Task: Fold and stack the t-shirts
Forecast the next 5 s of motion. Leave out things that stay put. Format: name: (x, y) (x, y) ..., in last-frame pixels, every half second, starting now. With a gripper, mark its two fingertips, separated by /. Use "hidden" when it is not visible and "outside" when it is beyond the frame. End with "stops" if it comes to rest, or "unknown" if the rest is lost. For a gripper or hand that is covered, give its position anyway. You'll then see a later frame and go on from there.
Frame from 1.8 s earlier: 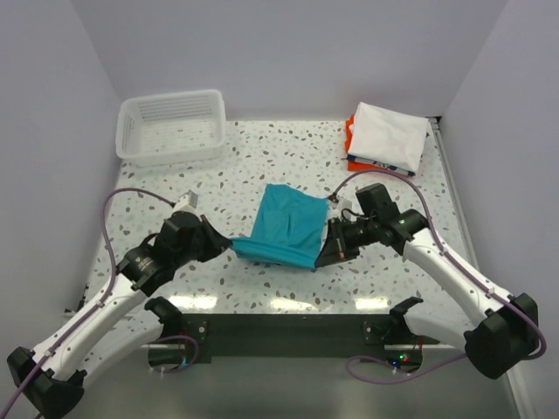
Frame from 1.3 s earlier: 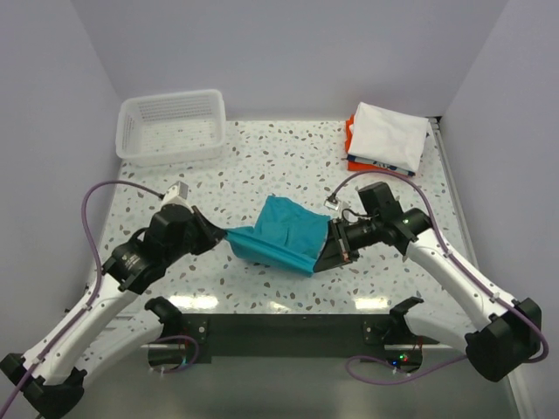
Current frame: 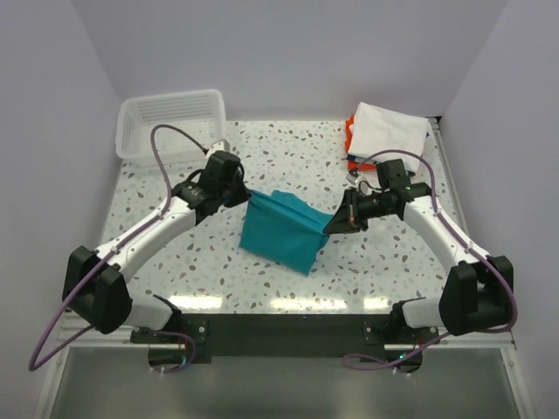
teal t-shirt: (284, 230) (287, 226) (290, 225) (291, 224) (291, 224) (292, 224) (293, 221) (293, 220) (292, 220) (290, 220) (287, 217)
robot's left gripper: (248, 193)/(248, 193) (259, 187)/(259, 187) (268, 185)/(269, 185) (259, 183)/(284, 175) (271, 188)/(296, 182) (264, 196)/(288, 189) (255, 192)/(281, 185) (226, 202)/(253, 192) (202, 241)/(229, 228) (202, 252)/(228, 239) (202, 252)/(229, 239)
robot's right gripper: (325, 231)/(325, 231) (329, 221)/(329, 221) (330, 212)/(331, 212) (326, 188)/(343, 200) (306, 211)/(326, 220) (305, 204)/(325, 213) (305, 196)/(325, 201) (318, 202)/(345, 203) (312, 224)/(338, 224) (306, 226)/(319, 226) (308, 221)/(312, 221)

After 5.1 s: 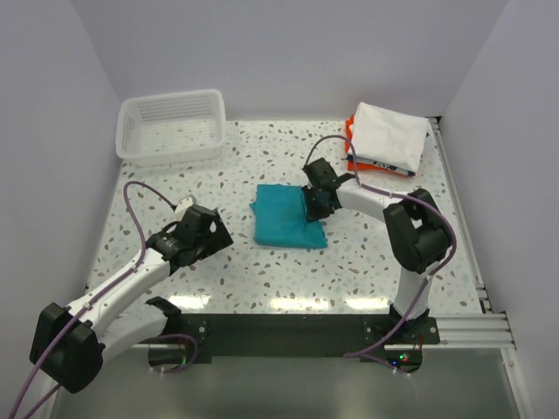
teal t-shirt: (286, 216) (307, 181) (336, 153) (345, 138) (355, 128) (365, 123) (376, 119) (379, 127) (381, 132) (383, 136) (384, 139)
robot's right gripper: (310, 219)/(313, 218) (325, 170)/(328, 169) (348, 139)/(351, 138) (356, 117)/(359, 115) (368, 117)/(372, 116) (381, 113)/(384, 113) (397, 112)/(400, 113) (402, 123)/(405, 124) (405, 132)/(408, 133) (398, 133)/(425, 139) (401, 134)/(428, 142)

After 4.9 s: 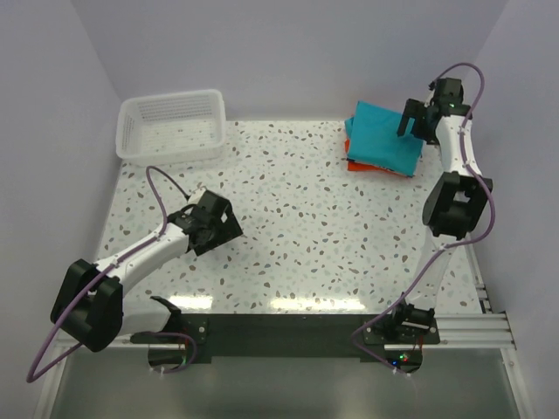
robot's left gripper: (211, 246)/(238, 233) (212, 243)/(239, 231) (211, 243)/(238, 231) (211, 243)/(238, 230) (211, 241)/(238, 228) (211, 244)/(238, 231) (212, 245)/(238, 233) (212, 245)/(238, 233) (203, 229)/(230, 216) (187, 243)/(215, 227) (185, 249)/(212, 232)
robot's right gripper: (400, 134)/(428, 142) (392, 123)/(420, 129) (383, 132)/(409, 136) (381, 123)/(407, 125) (364, 110)/(392, 108) (356, 113)/(382, 110) (338, 122)/(362, 118) (340, 118)/(366, 114) (376, 138)/(409, 143) (370, 206)/(400, 214) (369, 217)/(398, 226)

